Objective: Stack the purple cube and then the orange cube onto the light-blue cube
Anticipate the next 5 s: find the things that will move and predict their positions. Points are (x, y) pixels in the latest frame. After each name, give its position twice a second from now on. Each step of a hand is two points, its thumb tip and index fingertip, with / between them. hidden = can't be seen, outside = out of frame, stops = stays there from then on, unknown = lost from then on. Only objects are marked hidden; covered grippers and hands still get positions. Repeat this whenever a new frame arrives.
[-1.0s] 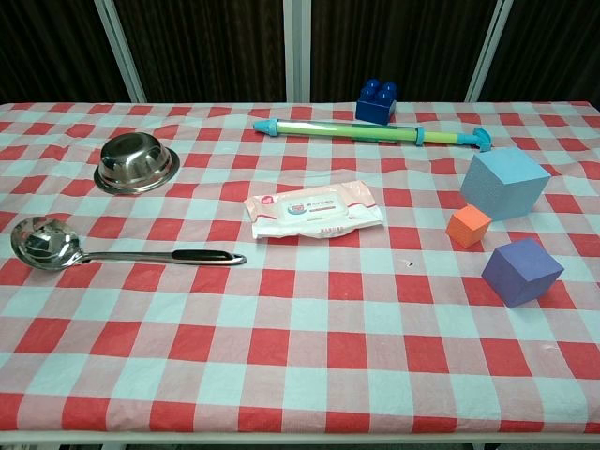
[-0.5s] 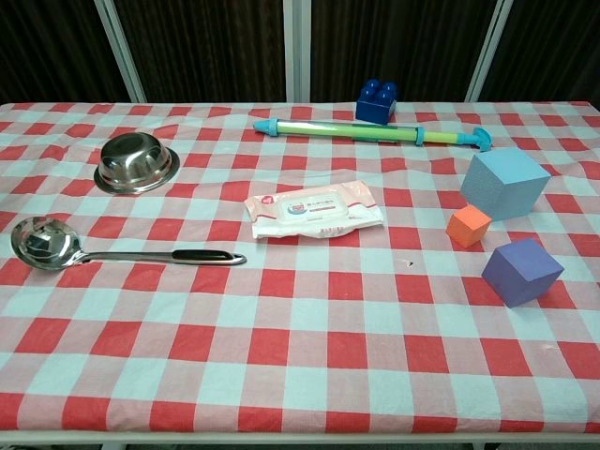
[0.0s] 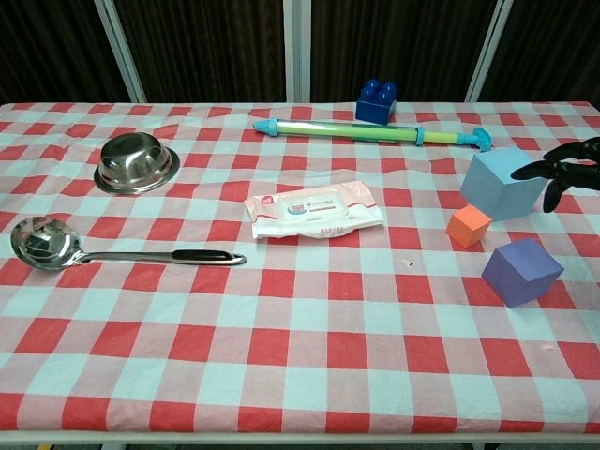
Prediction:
purple cube: (522, 272) (522, 272) (524, 265) (543, 207) (566, 127) (556, 119) (537, 139) (533, 144) (528, 150) stops
five-fingered robot hand: (598, 267)/(547, 211) (556, 286)/(507, 231) (544, 280)/(513, 235) (562, 223)/(536, 178) (586, 140)/(561, 95) (568, 129)/(547, 91) (548, 147)/(529, 113) (544, 154)/(525, 119) (537, 159)/(507, 118) (527, 153)/(472, 98) (513, 207)/(466, 166)

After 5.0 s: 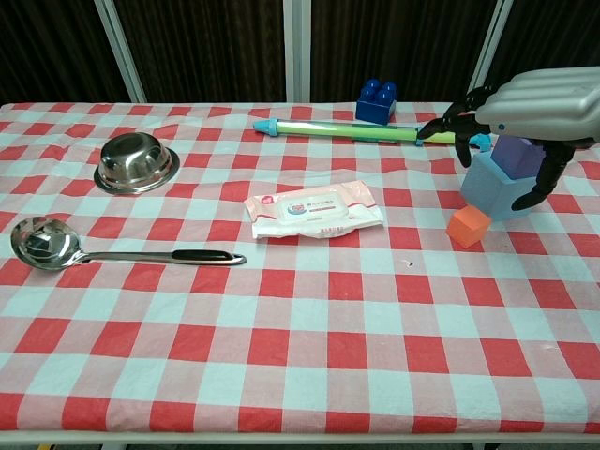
orange cube: (468, 226) (468, 226) (468, 226) (468, 221) (471, 184) (489, 99) (527, 75) (551, 95) (548, 112) (545, 116) (544, 118)
five-fingered robot hand: (513, 207)/(466, 166) (502, 236)/(461, 199) (484, 238)/(455, 208) (474, 229)/(458, 204) (477, 192)/(464, 165) (494, 109)/(481, 78) (532, 84)/(520, 53) (554, 102)/(544, 74) (552, 117)/(541, 90) (548, 122)/(538, 94) (549, 126)/(529, 93)

